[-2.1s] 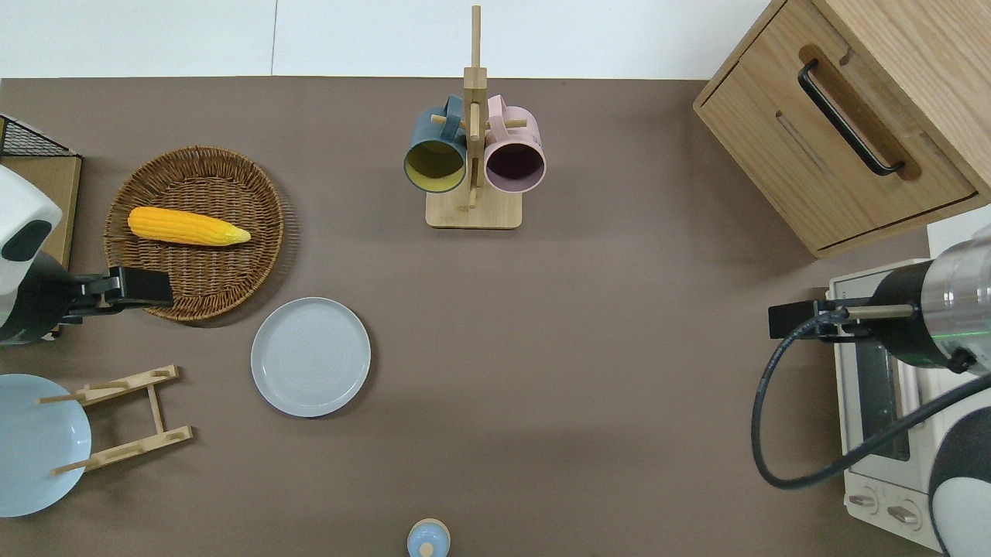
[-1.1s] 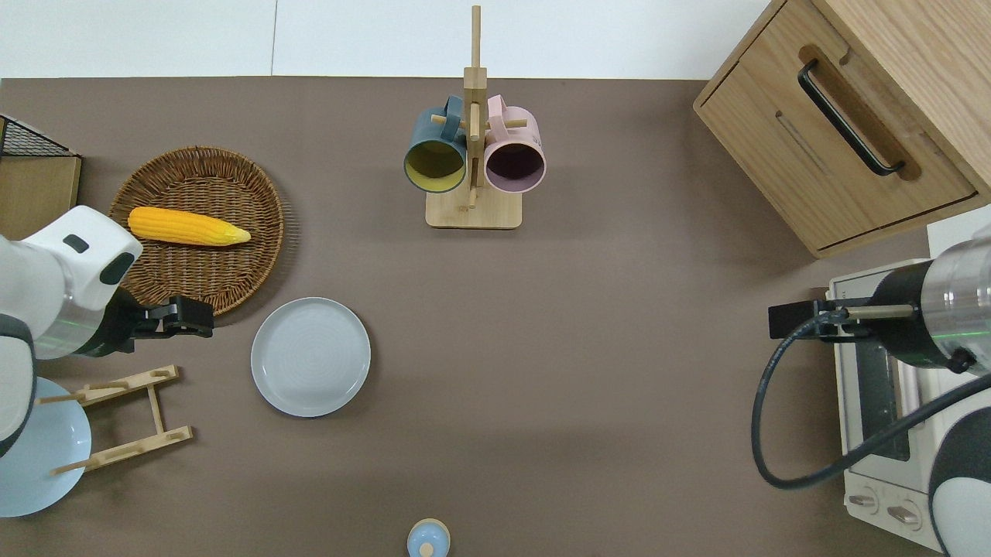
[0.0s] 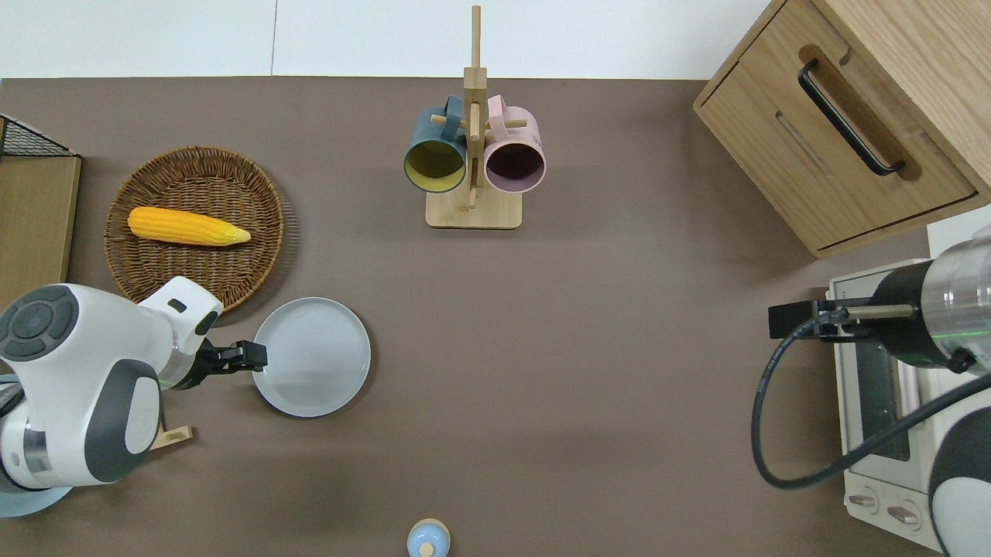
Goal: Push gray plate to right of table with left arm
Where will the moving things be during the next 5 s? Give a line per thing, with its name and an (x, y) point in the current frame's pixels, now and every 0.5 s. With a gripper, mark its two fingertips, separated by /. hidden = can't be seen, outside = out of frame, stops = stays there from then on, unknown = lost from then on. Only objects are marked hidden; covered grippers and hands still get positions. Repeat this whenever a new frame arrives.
gray plate: (311, 357) (311, 357) (311, 357) (311, 358) (320, 360) (358, 364) (397, 368) (432, 372) (467, 375) (501, 379) (532, 378)
robot's left gripper: (257, 365)/(199, 378) (268, 376)/(213, 390) (276, 377)/(232, 390) (266, 380)/(256, 383) (266, 379)/(264, 380) (306, 382)/(304, 383) (349, 390)/(348, 391) (390, 402)/(388, 403) (428, 409)/(426, 410) (460, 410)/(458, 411) (494, 411)/(492, 412)

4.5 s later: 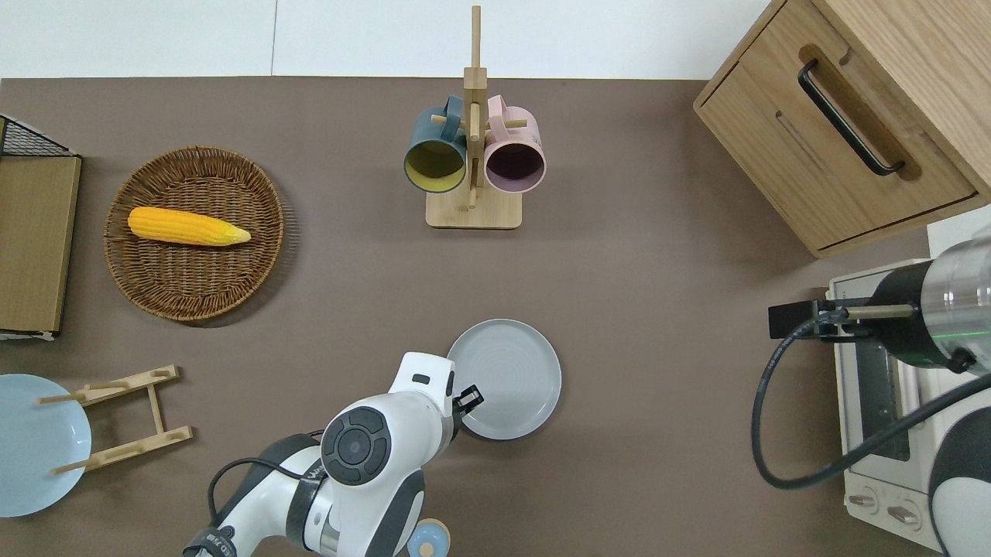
gray plate: (503, 379) (534, 378) (550, 377) (558, 376) (561, 373) stops
robot's left gripper: (461, 410)/(460, 411) (496, 411)/(494, 412) (512, 409)/(510, 411) (528, 405)/(510, 417) (543, 393)/(503, 425) (524, 387)/(483, 423) (421, 346)/(370, 380) (321, 327)/(259, 351) (252, 297)/(181, 316) (203, 266)/(124, 278) (192, 264)/(112, 277)

